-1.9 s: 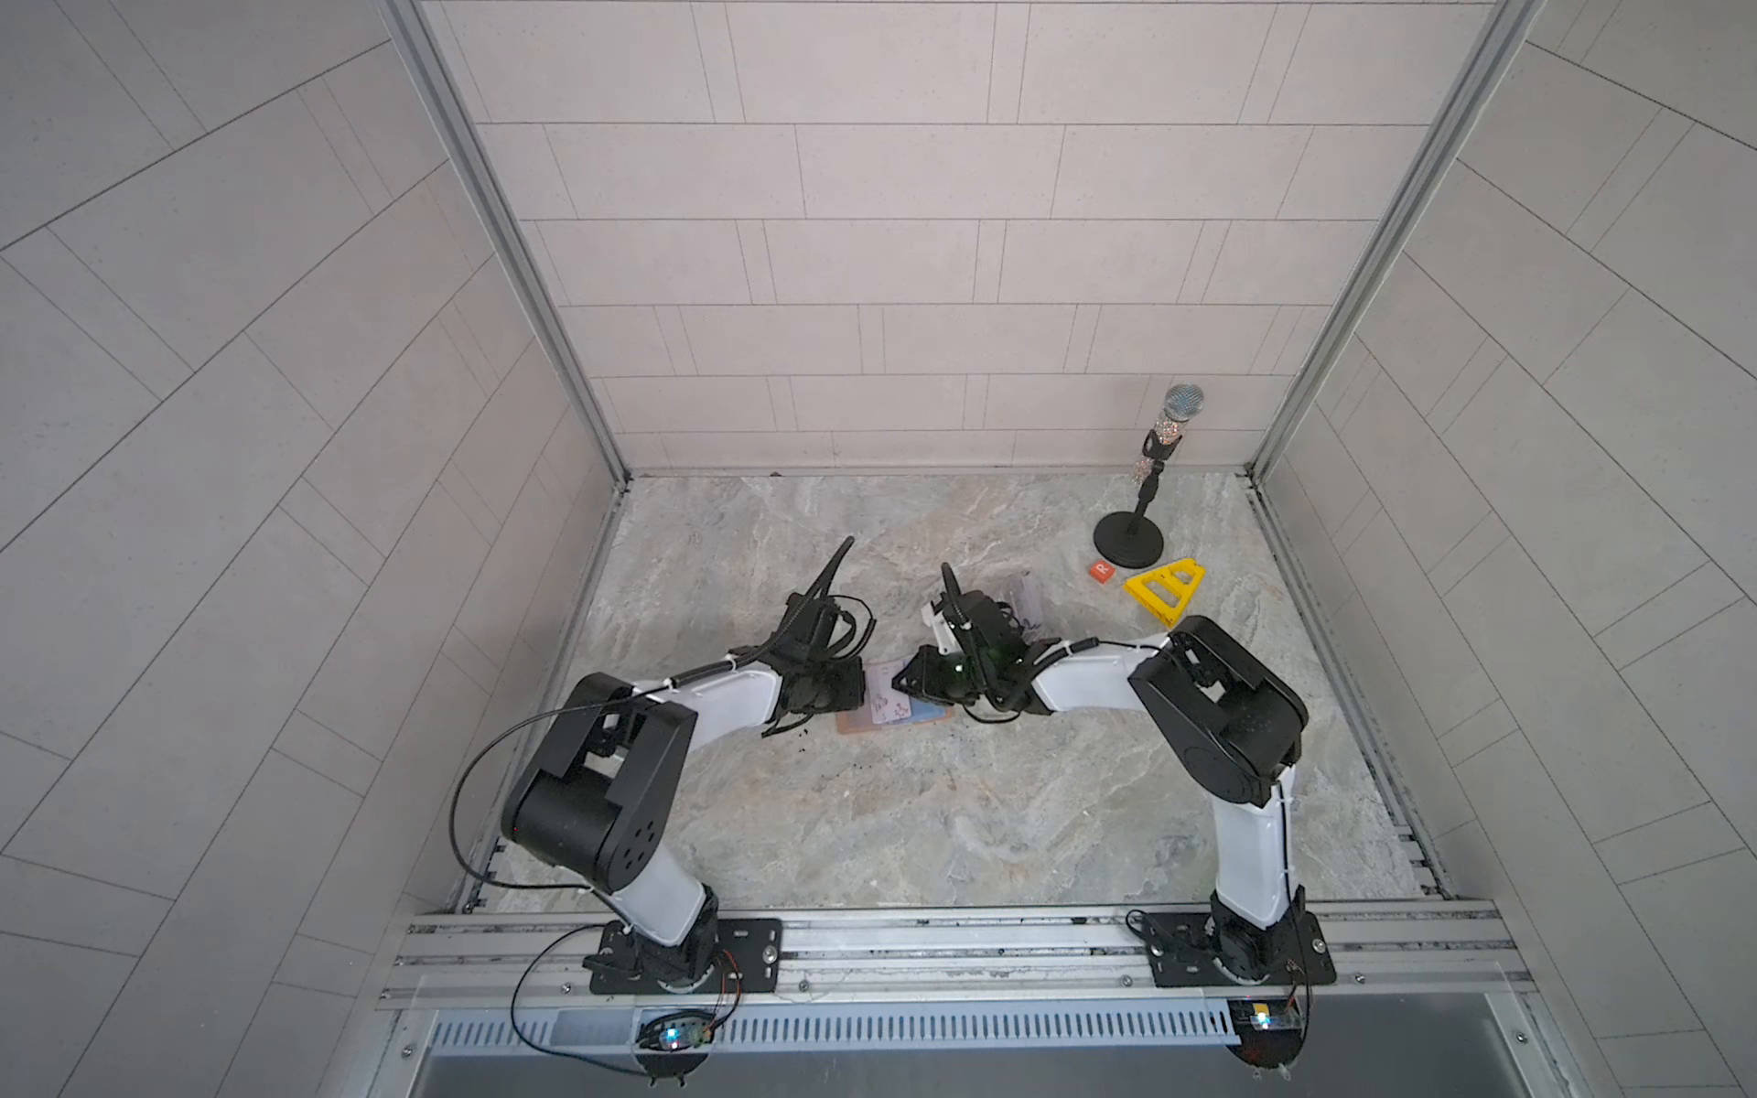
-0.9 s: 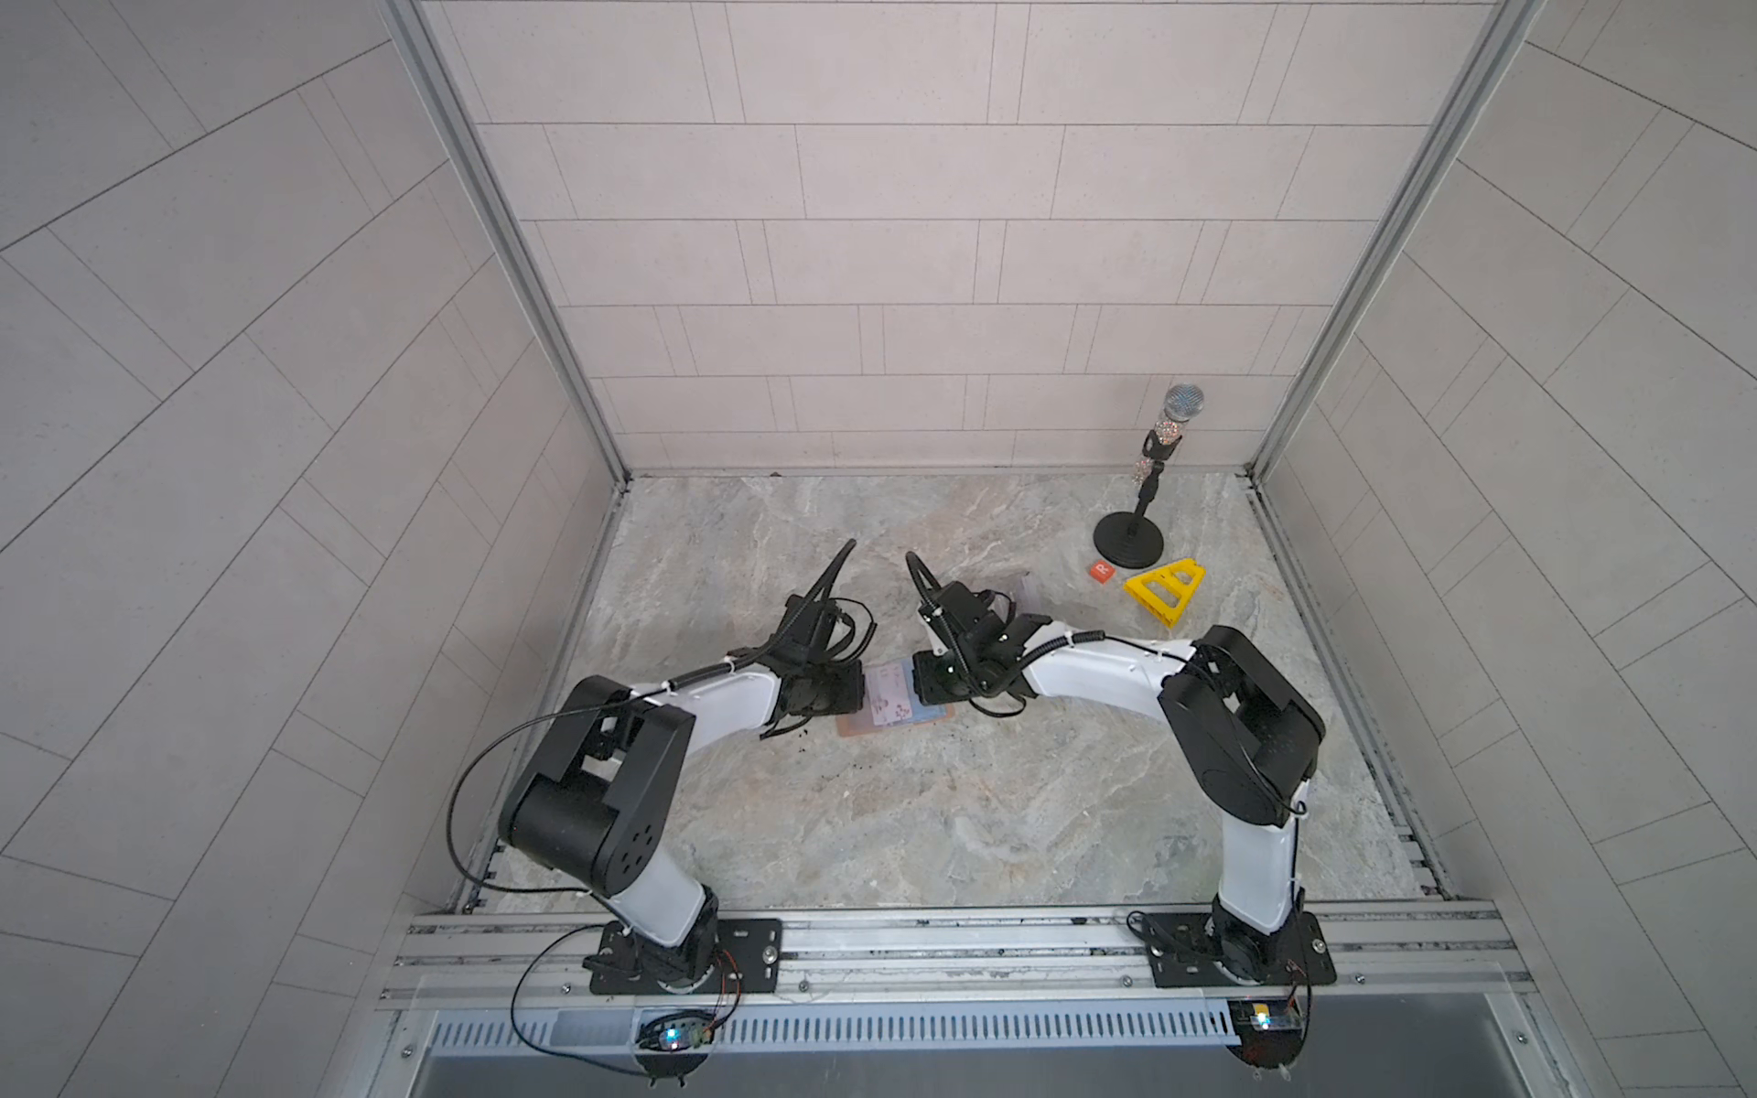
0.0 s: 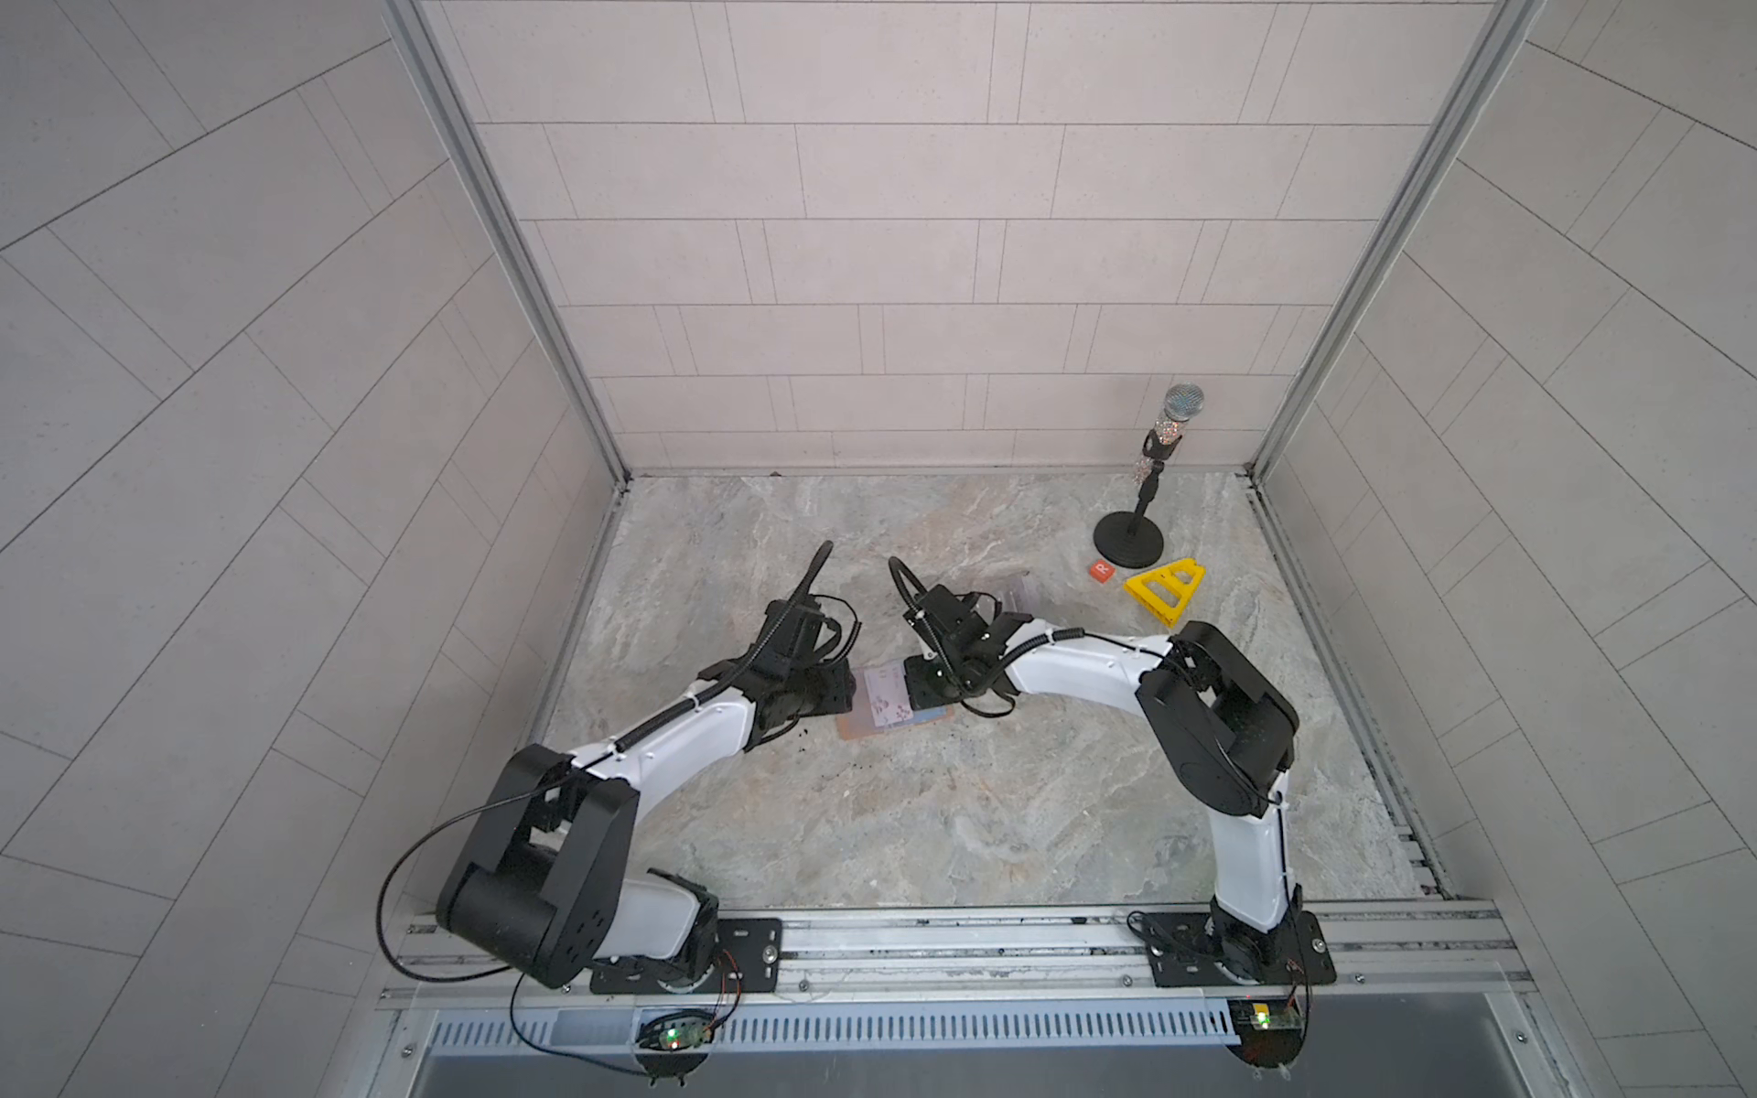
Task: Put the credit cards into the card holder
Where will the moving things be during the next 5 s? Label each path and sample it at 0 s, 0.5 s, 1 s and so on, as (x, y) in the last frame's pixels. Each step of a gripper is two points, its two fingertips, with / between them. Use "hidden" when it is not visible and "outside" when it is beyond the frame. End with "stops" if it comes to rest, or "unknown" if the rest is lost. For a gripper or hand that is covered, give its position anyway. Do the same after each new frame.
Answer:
left gripper: (848, 705)/(848, 700) (843, 719)/(843, 714) (840, 716)/(840, 711) (840, 716)/(840, 711) (842, 716)/(842, 711) (844, 714)/(844, 709) (846, 711)/(846, 706) (861, 690)/(861, 675) (911, 699)/(911, 683) stops

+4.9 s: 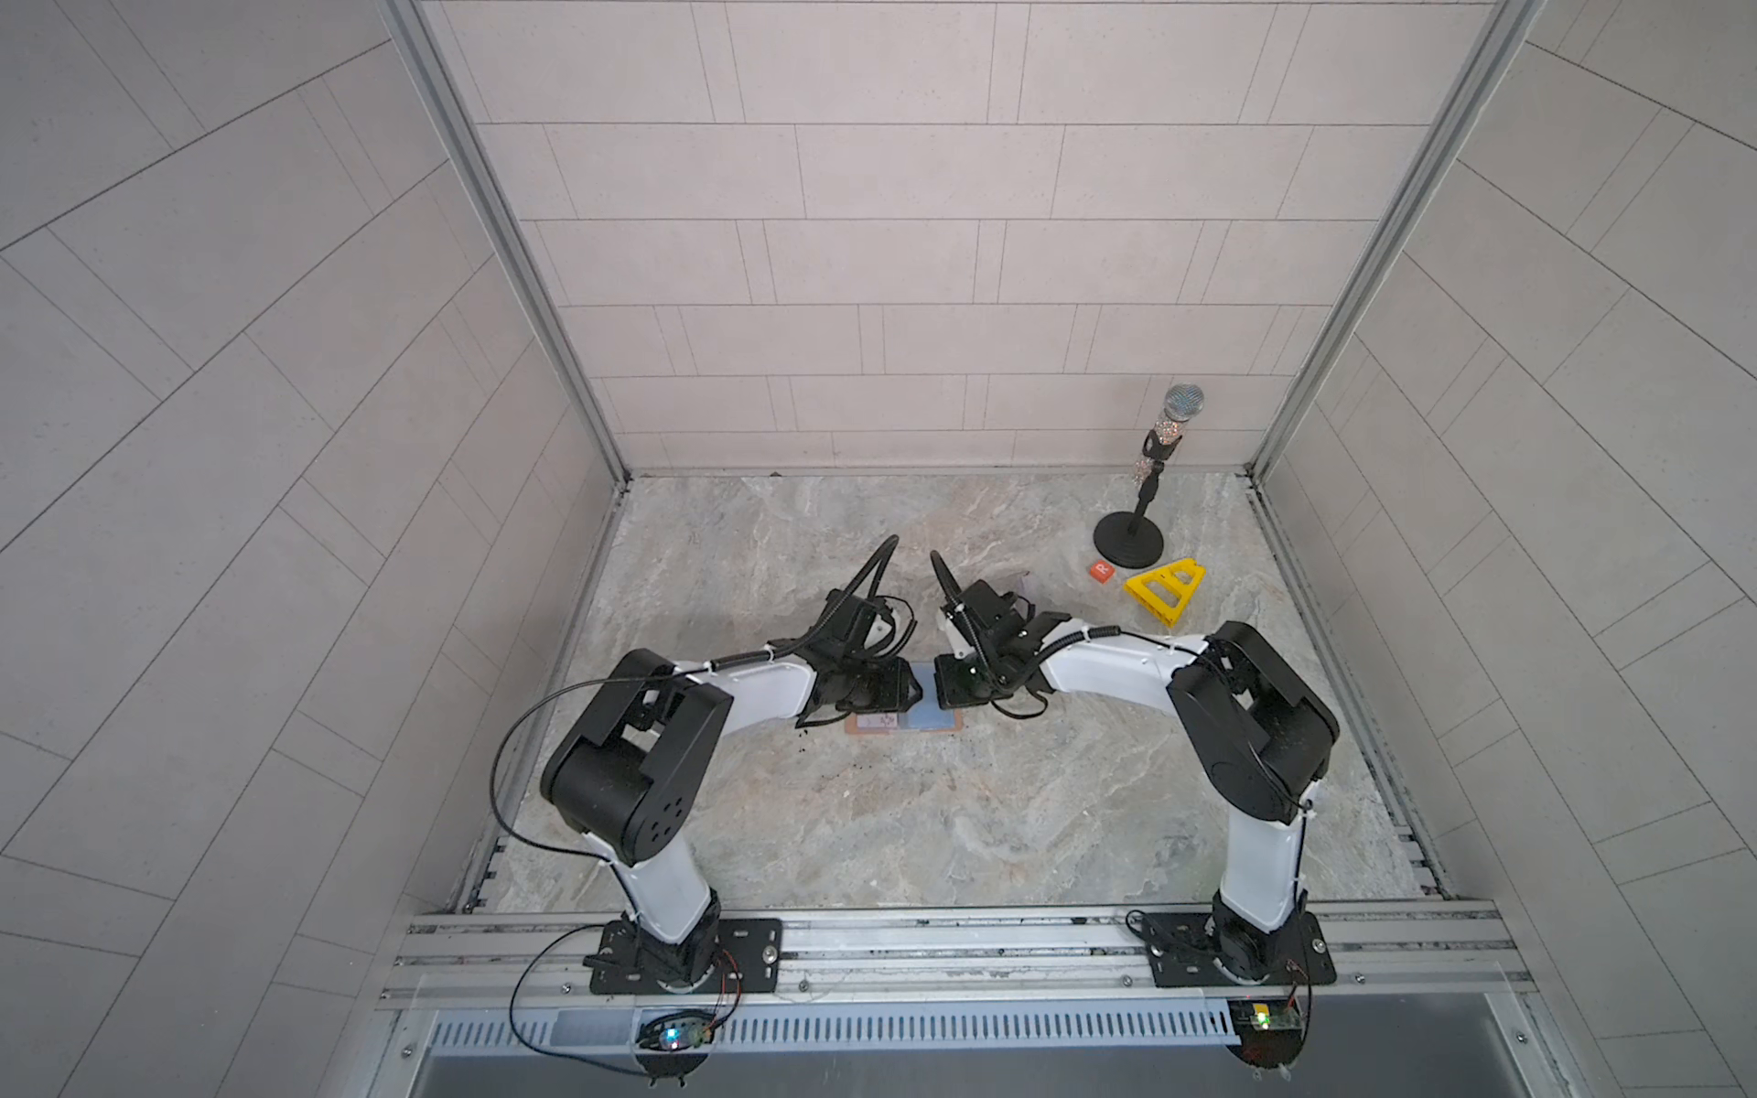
left gripper: (917, 700)/(917, 686) (917, 702)/(917, 689) (909, 704)/(909, 692) (902, 707)/(902, 697) (900, 708)/(900, 700) (900, 708)/(900, 700) (905, 701)/(905, 690) (896, 694)/(896, 679) (859, 706)/(860, 689) (862, 708)/(864, 684) (912, 670)/(914, 651)
right gripper: (939, 689)/(942, 705) (930, 689)/(935, 705) (933, 689)/(937, 705) (939, 689)/(943, 704) (938, 694)/(944, 706) (925, 703)/(932, 712) (922, 704)/(927, 714) (913, 703)/(918, 711) (884, 698)/(889, 706) (882, 704)/(887, 710) (957, 657)/(966, 667)

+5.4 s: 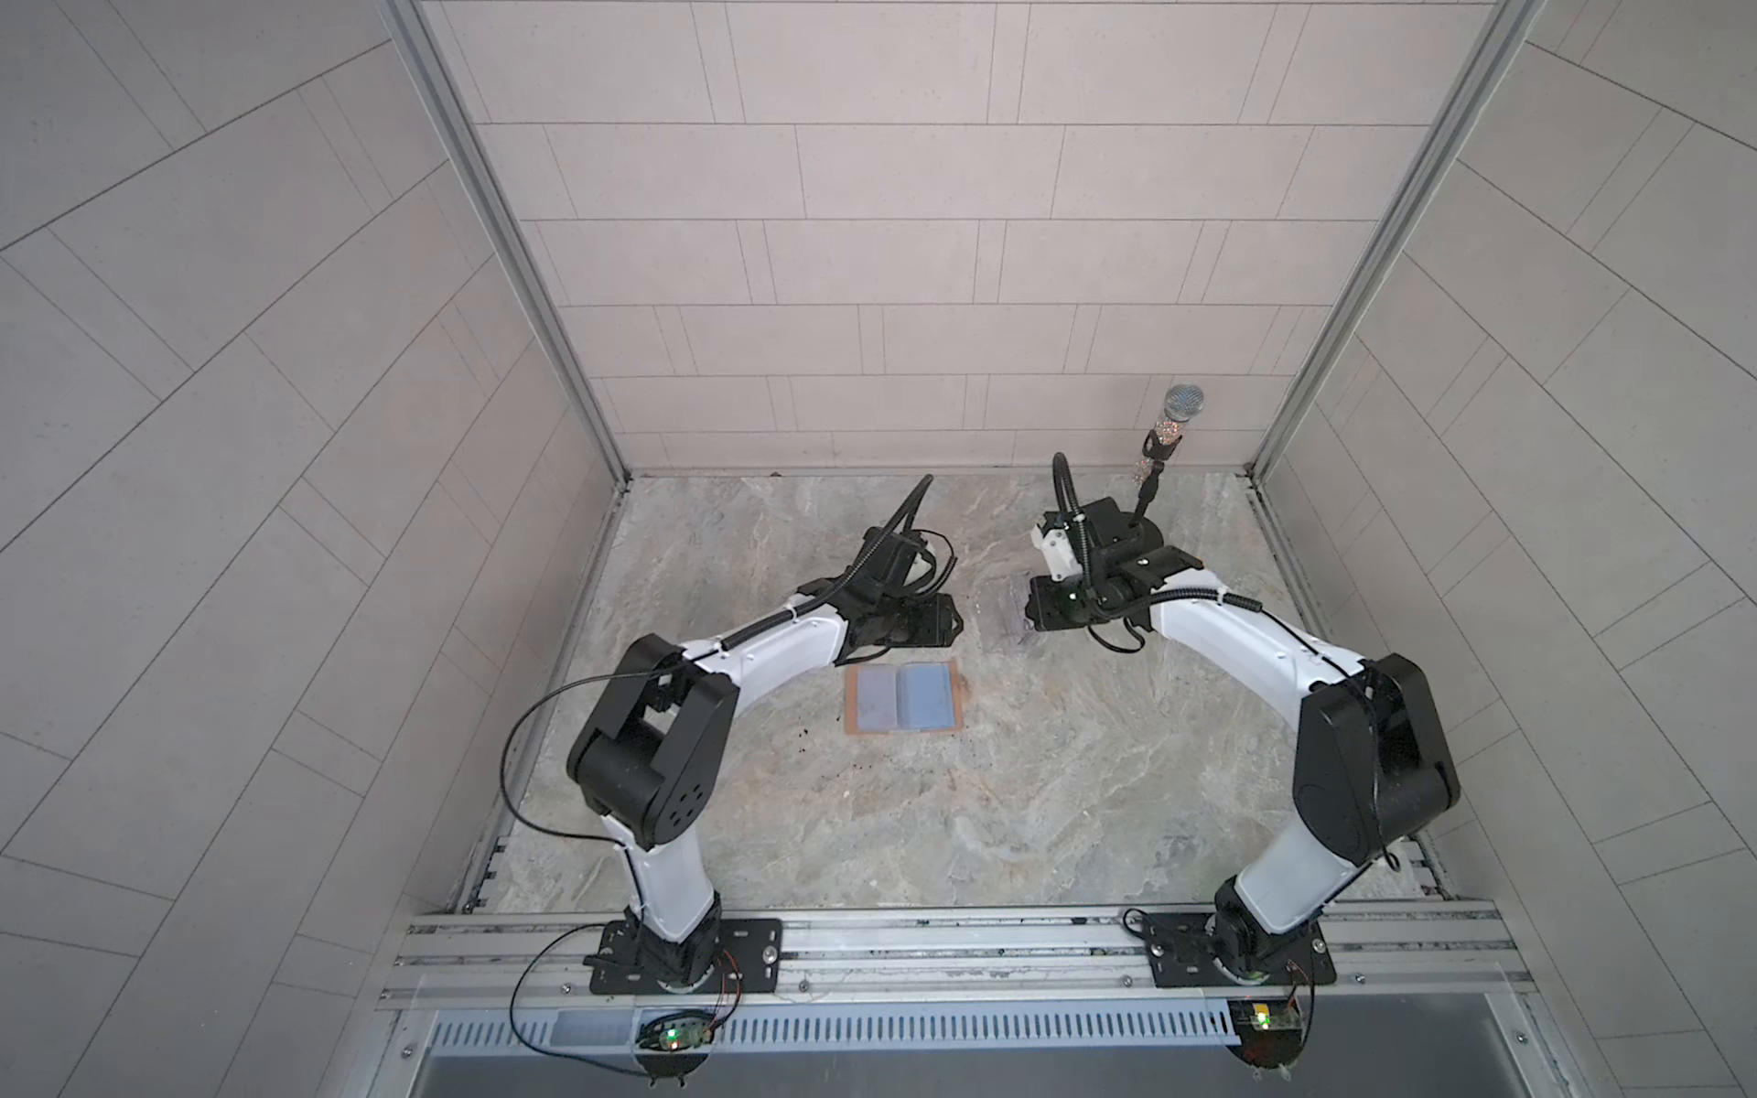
left gripper: (958, 634)/(958, 620) (984, 610)/(984, 599) (993, 608)/(993, 598) stops

